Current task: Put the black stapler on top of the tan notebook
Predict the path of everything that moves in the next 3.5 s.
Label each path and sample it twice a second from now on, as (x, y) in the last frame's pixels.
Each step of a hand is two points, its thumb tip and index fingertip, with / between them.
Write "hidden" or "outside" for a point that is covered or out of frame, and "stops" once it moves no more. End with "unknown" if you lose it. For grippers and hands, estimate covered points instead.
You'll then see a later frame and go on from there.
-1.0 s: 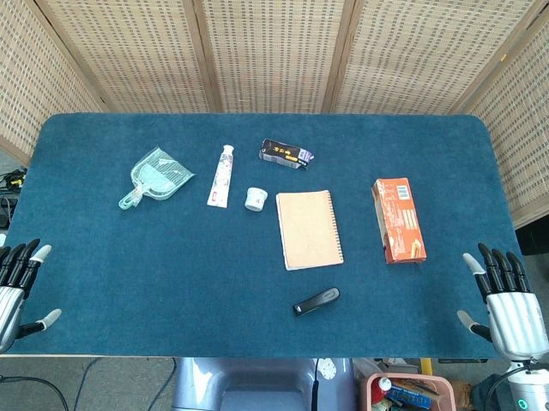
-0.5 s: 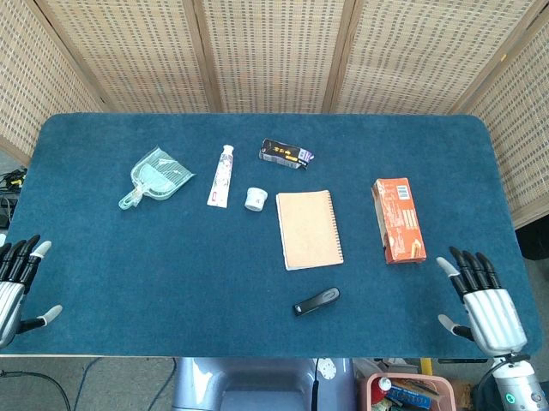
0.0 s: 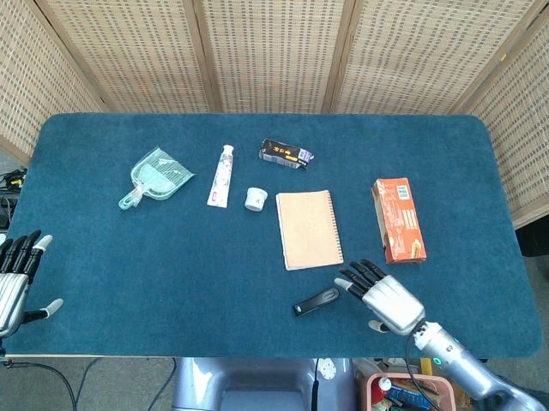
black stapler: (317, 301) (317, 304) (317, 297) (312, 254) (318, 229) (310, 234) stops
right robot hand: (371, 324)/(335, 280) (336, 326)/(308, 300) (322, 310)/(303, 288) (316, 264)/(301, 243) (322, 240)/(305, 220) (312, 244)/(293, 229) (315, 241)/(281, 212) (376, 246)/(352, 199)

